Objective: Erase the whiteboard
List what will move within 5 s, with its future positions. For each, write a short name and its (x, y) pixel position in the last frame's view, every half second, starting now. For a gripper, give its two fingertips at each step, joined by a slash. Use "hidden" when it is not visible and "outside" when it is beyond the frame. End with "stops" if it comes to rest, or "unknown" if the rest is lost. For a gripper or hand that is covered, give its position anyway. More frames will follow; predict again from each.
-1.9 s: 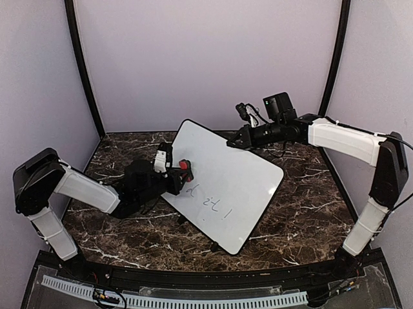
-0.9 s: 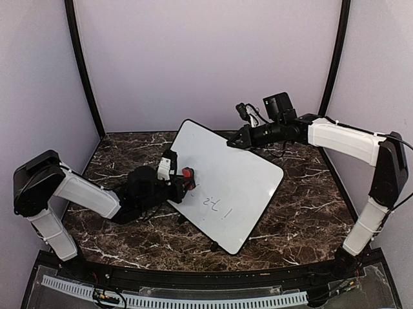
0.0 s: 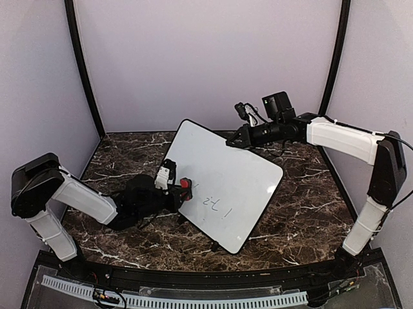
red and black eraser: (186, 189) (192, 181) (190, 191) (201, 172) (200, 184) (202, 185) (204, 185) (203, 191) (203, 197) (204, 198) (208, 192)
robot's left gripper: (186, 188)/(191, 190) (193, 181)/(197, 183) (190, 190)/(194, 192) (201, 172)/(206, 174) (197, 190)/(202, 192) (204, 179)/(209, 181) (204, 194)/(209, 197) (204, 192)/(209, 195) (202, 196)/(207, 199) (202, 197)/(208, 200) (207, 190)/(212, 193)

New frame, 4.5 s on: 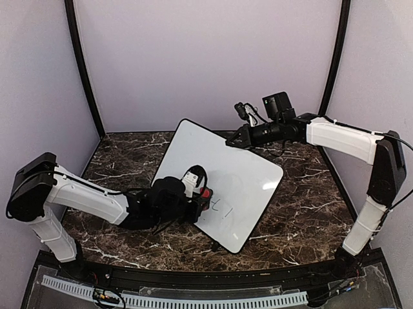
red and black eraser: (205, 198) (208, 191) (204, 202) (215, 173) (207, 203) (216, 181) (213, 205) (218, 191) (222, 201) (227, 212) (233, 209)
robot's left gripper: (203, 197)/(208, 199) (207, 190)/(212, 193) (203, 200)/(208, 203) (215, 172)/(220, 175) (205, 202)/(210, 205) (214, 178)/(220, 181) (212, 202)/(217, 206) (216, 189)/(221, 193) (219, 203)/(224, 207) (220, 210)/(225, 215) (234, 201)/(239, 206)

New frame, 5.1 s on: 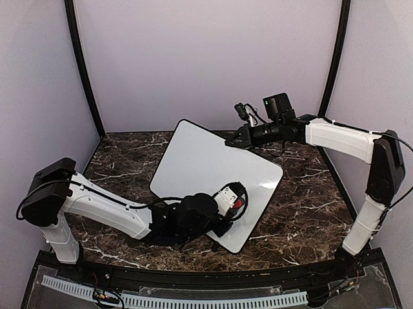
red and black eraser: (234, 209) (224, 227) (240, 243) (234, 217) (204, 171) (176, 158) (152, 154) (141, 158) (136, 165) (133, 173) (132, 180)
robot's left gripper: (231, 203)/(236, 208) (221, 222)/(225, 227) (238, 240)/(240, 247) (236, 214)/(240, 220) (203, 167)/(209, 170) (171, 149)/(176, 151) (150, 154)/(156, 154) (140, 163)/(145, 163) (134, 165)/(145, 164) (127, 172)/(144, 169) (127, 183)/(144, 178)

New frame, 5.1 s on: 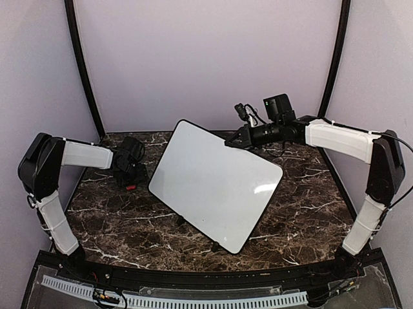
black-framed whiteboard: (215, 183) (215, 183) (214, 183) (212, 183) (213, 183) (215, 183) (219, 183) (224, 182) stops
robot's left gripper: (128, 183)/(145, 178) (128, 183)/(145, 177) (119, 163)/(136, 152) (127, 169)/(146, 161) (155, 197)/(172, 200) (161, 208)/(178, 215) (161, 210)/(178, 216) (161, 211)/(177, 217) (169, 215)/(186, 224) (179, 213)/(194, 223) (181, 211)/(192, 218)
robot's right gripper: (225, 145)/(226, 145) (225, 144)/(226, 145) (225, 144)/(225, 144) (222, 144)/(223, 144) (221, 145)/(222, 145) (226, 144)/(227, 144) (229, 144)/(229, 144) (231, 139)/(232, 139) (233, 141)/(233, 141) stops

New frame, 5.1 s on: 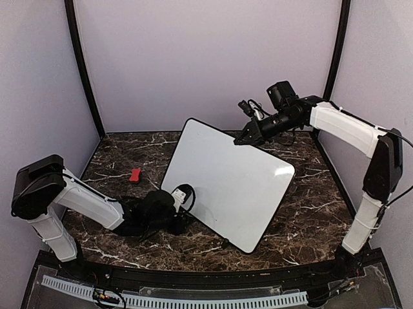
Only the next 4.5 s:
black-framed whiteboard: (226, 183) (229, 184) (229, 185) (229, 185) (230, 178) (244, 159) (245, 143) (246, 132) stops
robot's left gripper: (184, 212)/(193, 218) (188, 215)/(192, 217) (189, 215)/(191, 217) (189, 215)/(191, 216) (191, 212)/(193, 213) (216, 190)/(218, 191) (227, 174)/(230, 175) (230, 166)/(235, 165) (219, 169)/(235, 169) (183, 154)/(208, 153)
robot's right gripper: (236, 142)/(236, 142) (239, 142)/(239, 142) (241, 145)/(243, 145) (240, 142)/(245, 143) (265, 113)/(275, 114) (290, 120)/(303, 123) (290, 131)/(302, 135) (286, 137)/(298, 141) (281, 137)/(299, 143) (291, 132)/(312, 136)

